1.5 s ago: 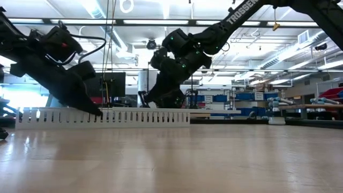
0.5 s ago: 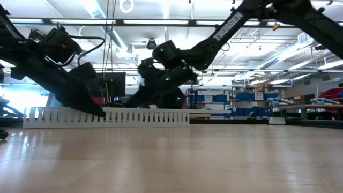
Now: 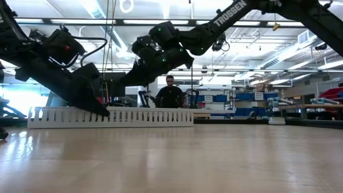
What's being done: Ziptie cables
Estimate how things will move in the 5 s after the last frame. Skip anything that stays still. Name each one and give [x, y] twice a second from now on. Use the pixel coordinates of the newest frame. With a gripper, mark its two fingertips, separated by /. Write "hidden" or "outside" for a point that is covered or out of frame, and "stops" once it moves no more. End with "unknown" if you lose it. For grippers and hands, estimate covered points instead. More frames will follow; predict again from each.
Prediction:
white slotted cable duct: [110, 118] [110, 118] [110, 118] [110, 118] [111, 118] [113, 118] [115, 118] [122, 118] [152, 118] [178, 117] [186, 115]
long white duct cover: [171, 110] [171, 110] [170, 110] [170, 110] [170, 110] [173, 110] [173, 110] [179, 110] [206, 110] [229, 110] [232, 110]
bundle of red and green cables: [94, 122] [94, 122] [93, 122] [93, 122] [94, 122] [97, 122] [98, 122] [106, 122] [137, 122] [164, 121] [173, 118]
robot's left gripper: [108, 116]/[109, 115] [112, 111]/[113, 109] [101, 105]/[102, 102] [88, 107]/[89, 105] [93, 102]/[94, 98] [87, 93]/[88, 90] [74, 96]/[79, 90] [68, 121]/[70, 121] [110, 122]/[110, 122] [141, 118]/[142, 118] [153, 110]/[153, 110]
robot's right gripper: [116, 83]/[116, 83] [119, 86]/[119, 86] [134, 85]/[134, 85] [139, 91]/[139, 91] [147, 105]/[147, 105] [155, 103]/[155, 103] [185, 95]/[185, 95] [189, 100]/[189, 100] [187, 98]/[187, 98] [187, 89]/[187, 89] [189, 87]/[189, 87]

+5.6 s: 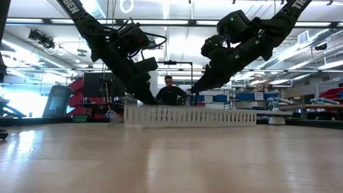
white slotted cable duct: [190, 117] [189, 118] [189, 118] [189, 118] [189, 118] [190, 118] [191, 118] [191, 118] [189, 118] [182, 118] [177, 118]
bundle of red and green cables: [176, 120] [175, 121] [175, 121] [175, 121] [175, 121] [177, 121] [177, 121] [176, 121] [175, 121] [169, 121] [165, 121]
robot's left gripper: [157, 107]/[157, 108] [153, 107]/[154, 108] [139, 101]/[140, 99] [151, 89]/[152, 87] [156, 88]/[158, 84] [162, 105]/[166, 101] [162, 108]/[167, 107] [164, 105]/[169, 105] [159, 110]/[165, 114] [159, 112]/[164, 114] [162, 109]/[167, 110]
robot's right gripper: [191, 90]/[191, 90] [191, 91]/[191, 91] [194, 94]/[194, 94] [195, 95]/[195, 95] [195, 95]/[195, 95] [195, 95]/[195, 95] [196, 96]/[196, 96] [196, 96]/[196, 96] [196, 96]/[196, 96] [192, 111]/[192, 111] [175, 95]/[175, 95]

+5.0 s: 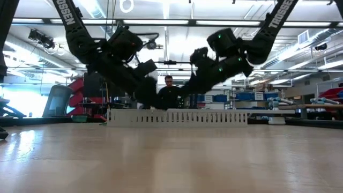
robot's left gripper: [162, 109]/[167, 110] [153, 101]/[156, 104] [148, 106]/[150, 110] [151, 102]/[155, 106] [151, 102]/[157, 105] [147, 107]/[151, 110] [142, 114]/[145, 118] [143, 114]/[145, 117] [144, 114]/[146, 116] [146, 112]/[148, 115] [153, 107]/[156, 109]
robot's right gripper: [175, 95]/[175, 95] [180, 89]/[180, 89] [180, 90]/[180, 90] [180, 90]/[180, 90] [180, 90]/[180, 90] [180, 90]/[180, 90] [181, 91]/[181, 91] [181, 108]/[181, 108] [157, 107]/[157, 107] [168, 85]/[168, 85] [175, 91]/[175, 91]

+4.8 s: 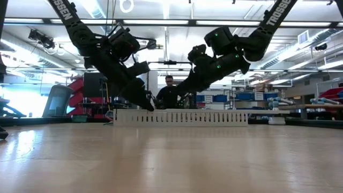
white slotted cable duct: [181, 118] [184, 118] [184, 118] [184, 118] [184, 118] [183, 118] [183, 118] [184, 118] [184, 118] [187, 118] [190, 118]
bundle of red and green cables: [168, 121] [171, 121] [171, 121] [171, 121] [173, 121] [172, 121] [172, 121] [173, 121] [172, 121] [175, 121] [178, 121]
robot's left gripper: [150, 108]/[153, 111] [155, 116]/[158, 118] [160, 109]/[164, 111] [159, 106]/[162, 109] [155, 111]/[157, 113] [156, 118]/[158, 120] [157, 118]/[159, 119] [157, 117]/[159, 119] [158, 118]/[160, 119] [159, 117]/[161, 119] [165, 112]/[167, 113]
robot's right gripper: [173, 90]/[173, 90] [175, 92]/[175, 92] [178, 94]/[178, 94] [178, 94]/[178, 94] [178, 94]/[178, 94] [182, 101]/[182, 101] [169, 113]/[169, 113] [175, 90]/[175, 90] [169, 116]/[169, 116] [167, 86]/[167, 86] [171, 90]/[171, 90]

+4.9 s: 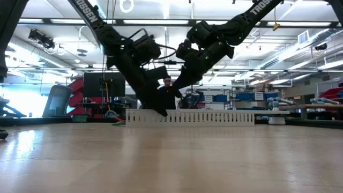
bundle of red and green cables: [178, 121] [179, 121] [179, 121] [179, 121] [179, 121] [179, 121] [180, 121] [182, 121] [183, 121] stops
robot's left gripper: [163, 115]/[166, 116] [167, 107]/[170, 107] [172, 104]/[174, 106] [180, 99]/[187, 97] [180, 98]/[188, 98] [174, 104]/[179, 107] [163, 115]/[168, 117] [166, 114]/[170, 116] [171, 115]/[175, 117] stops
robot's right gripper: [170, 88]/[170, 88] [181, 90]/[181, 90] [199, 98]/[199, 98] [199, 99]/[199, 99] [200, 100]/[200, 100] [199, 99]/[199, 99] [199, 98]/[199, 98] [193, 98]/[193, 98] [194, 100]/[194, 100] [183, 117]/[183, 117] [201, 98]/[201, 98]

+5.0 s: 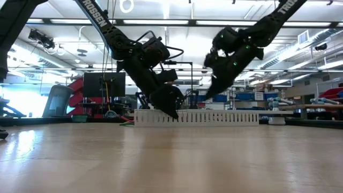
robot's left gripper: [172, 117]/[176, 119] [173, 118]/[176, 119] [174, 113]/[177, 117] [174, 111]/[177, 113] [172, 110]/[178, 114] [178, 94]/[184, 93] [163, 82]/[165, 78] [151, 97]/[155, 93] [151, 96]/[157, 93] [152, 95]/[159, 89] [158, 87]/[166, 77]
robot's right gripper: [201, 98]/[201, 98] [181, 111]/[181, 111] [187, 78]/[187, 78] [195, 88]/[195, 88] [196, 91]/[196, 91] [197, 92]/[197, 92] [204, 100]/[204, 100] stops

